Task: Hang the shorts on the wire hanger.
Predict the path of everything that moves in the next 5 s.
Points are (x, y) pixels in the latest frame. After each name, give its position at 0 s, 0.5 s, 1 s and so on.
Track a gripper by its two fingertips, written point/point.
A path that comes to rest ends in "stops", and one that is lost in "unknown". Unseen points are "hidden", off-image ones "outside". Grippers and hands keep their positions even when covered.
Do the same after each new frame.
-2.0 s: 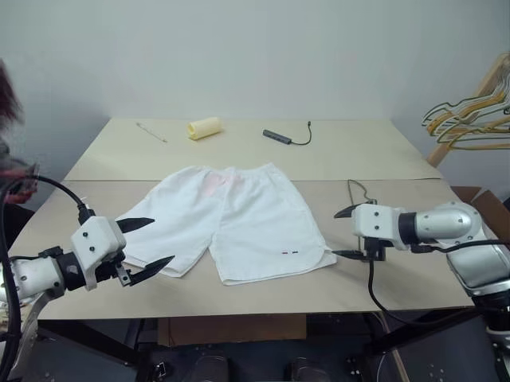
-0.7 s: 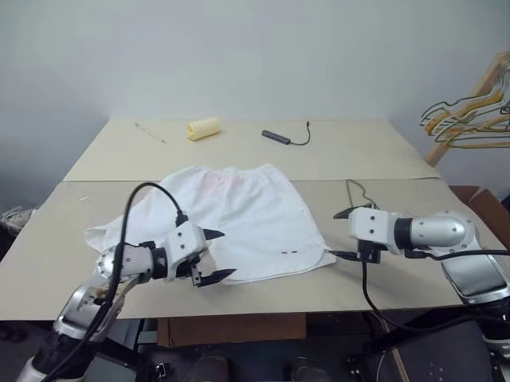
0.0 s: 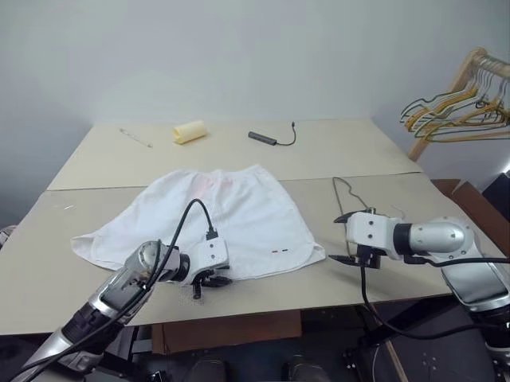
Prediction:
white shorts: (210, 225) (189, 228) (168, 235) (166, 235) (164, 235) (162, 235) (155, 236) (149, 236) (145, 234) (144, 229) (160, 224)
left gripper: (229, 266)/(233, 281) (186, 267)/(188, 271) (135, 258)/(137, 269) (156, 258)/(160, 283) (193, 273)/(196, 304) (210, 282)/(214, 310) (192, 286)/(195, 306) (174, 291)/(177, 302) (163, 285)/(166, 291) (155, 266)/(158, 270) (148, 254)/(150, 259)
right gripper: (333, 221)/(328, 256) (332, 216)/(327, 251) (330, 216)/(325, 250) (330, 217)/(324, 251) (330, 217)/(323, 251) (323, 216)/(316, 249) (286, 208)/(285, 236) (250, 200)/(254, 224) (233, 203)/(238, 211) (240, 202)/(242, 208) (253, 213)/(254, 218)

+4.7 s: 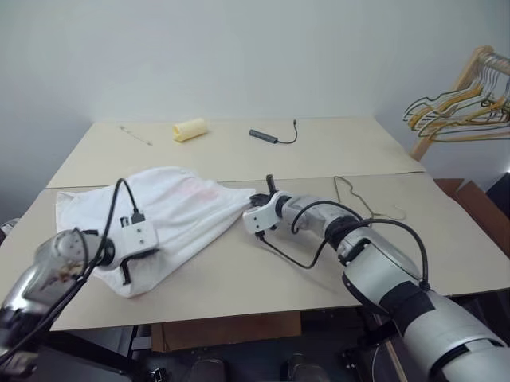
white shorts: (149, 222) (167, 226) (185, 230) (199, 235) (192, 241) (184, 247) (180, 251) stops
green wire hanger: (358, 213) (356, 214) (354, 214) (354, 214) (347, 213) (340, 211) (331, 209) (313, 197) (276, 168) (240, 150) (236, 149)
left gripper: (157, 246)/(159, 250) (142, 260)/(143, 265) (127, 274)/(128, 279) (111, 289)/(111, 296) (143, 260)/(146, 282) (175, 231)/(181, 268) (196, 216)/(204, 261) (205, 200)/(218, 229) (220, 162)/(233, 168) (222, 150)/(226, 151) (216, 143)/(219, 144)
right gripper: (249, 197)/(250, 202) (256, 224)/(257, 229) (263, 251)/(264, 256) (279, 269)/(280, 275) (298, 249)/(300, 258) (316, 230)/(320, 241) (327, 218)/(331, 229) (321, 214)/(324, 220) (293, 200)/(294, 204) (264, 190)/(263, 194) (264, 189)/(260, 197)

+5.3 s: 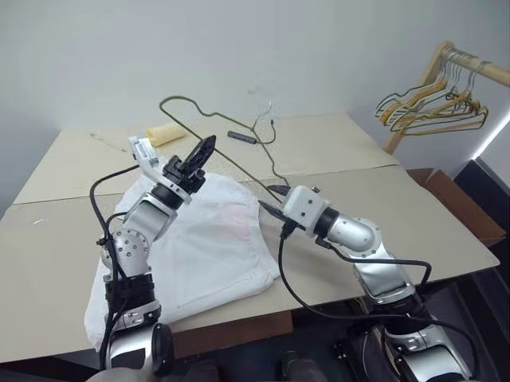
green wire hanger: (233, 145) (217, 126) (206, 119) (214, 126) (223, 127) (285, 162) (313, 226) (312, 236) (314, 236) (303, 234) (289, 224)
left gripper: (214, 135)/(216, 137) (190, 123)/(193, 125) (177, 119)/(180, 122) (183, 123)/(186, 126) (198, 135)/(202, 143) (203, 197)/(212, 224) (200, 215)/(208, 248) (198, 216)/(206, 249) (198, 220)/(206, 253) (198, 222)/(207, 255) (198, 225)/(208, 257)
right gripper: (266, 187)/(257, 201) (303, 183)/(294, 197) (268, 212)/(266, 224) (259, 213)/(257, 217) (257, 213)/(256, 216) (305, 227)/(303, 230) (338, 271)/(336, 274) (338, 274)/(337, 277) (339, 273)/(338, 276) (331, 275)/(331, 279) (319, 263)/(318, 266)

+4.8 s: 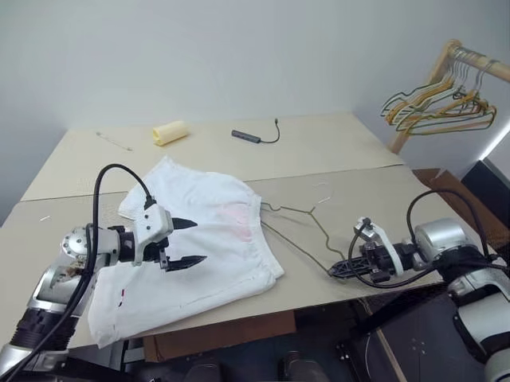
white shorts: (186, 249) (189, 247) (198, 236) (192, 239) (186, 244) (183, 247) (180, 249) (177, 248) (173, 249) (173, 249) (189, 251)
green wire hanger: (298, 230) (277, 214) (264, 199) (240, 189) (222, 191) (215, 197) (211, 200) (204, 193) (199, 186) (197, 185) (197, 191)
left gripper: (198, 224)/(207, 257) (198, 225)/(209, 258) (194, 219)/(205, 252) (181, 166)/(191, 202) (177, 157)/(180, 192) (180, 179)/(183, 200) (179, 187)/(185, 199) (171, 184)/(177, 195) (166, 181)/(172, 191) (163, 180)/(169, 190) (163, 186)/(169, 195)
right gripper: (328, 271)/(328, 274) (305, 251)/(304, 255) (298, 242)/(298, 246) (285, 228)/(285, 232) (273, 224)/(273, 227) (269, 227)/(269, 230) (268, 221)/(266, 228) (293, 203)/(281, 217) (284, 215)/(267, 227) (259, 231)/(252, 237) (269, 225)/(268, 228)

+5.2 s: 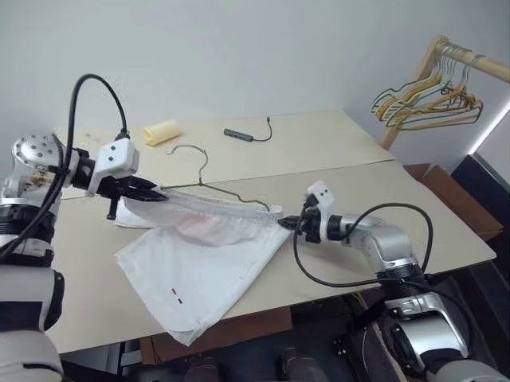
white shorts: (199, 251) (207, 248) (214, 245) (218, 245) (221, 246) (221, 246) (223, 243) (265, 223) (369, 208) (410, 201) (425, 204)
green wire hanger: (197, 194) (202, 191) (208, 188) (212, 187) (215, 186) (217, 188) (223, 185) (305, 163) (437, 162) hidden hidden
left gripper: (163, 189)/(169, 199) (168, 186)/(174, 196) (174, 183)/(180, 192) (177, 183)/(183, 191) (179, 181)/(186, 190) (180, 182)/(186, 191) (189, 162)/(191, 191) (187, 135)/(201, 169) (207, 139)/(220, 172) (212, 143)/(225, 177) (211, 148)/(225, 181)
right gripper: (278, 220)/(277, 223) (271, 205)/(270, 209) (265, 190)/(263, 196) (263, 182)/(257, 196) (265, 180)/(256, 205) (259, 189)/(253, 198) (262, 193)/(259, 199) (328, 188)/(330, 193) (436, 187)/(437, 192) (472, 175)/(474, 179) (485, 162)/(488, 167)

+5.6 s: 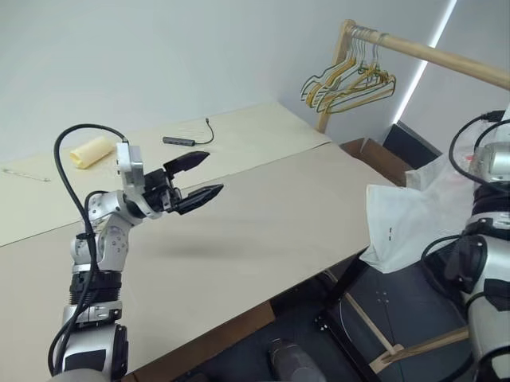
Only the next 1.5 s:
white shorts: (442, 208) (451, 212) (489, 231) (504, 280)
left gripper: (210, 154)/(224, 185) (195, 156)/(211, 185) (154, 185)/(177, 210) (141, 213)/(168, 236)
right gripper: (500, 147)/(505, 151) (454, 112)/(479, 113) (315, 144)/(348, 115) (274, 197)/(298, 166)

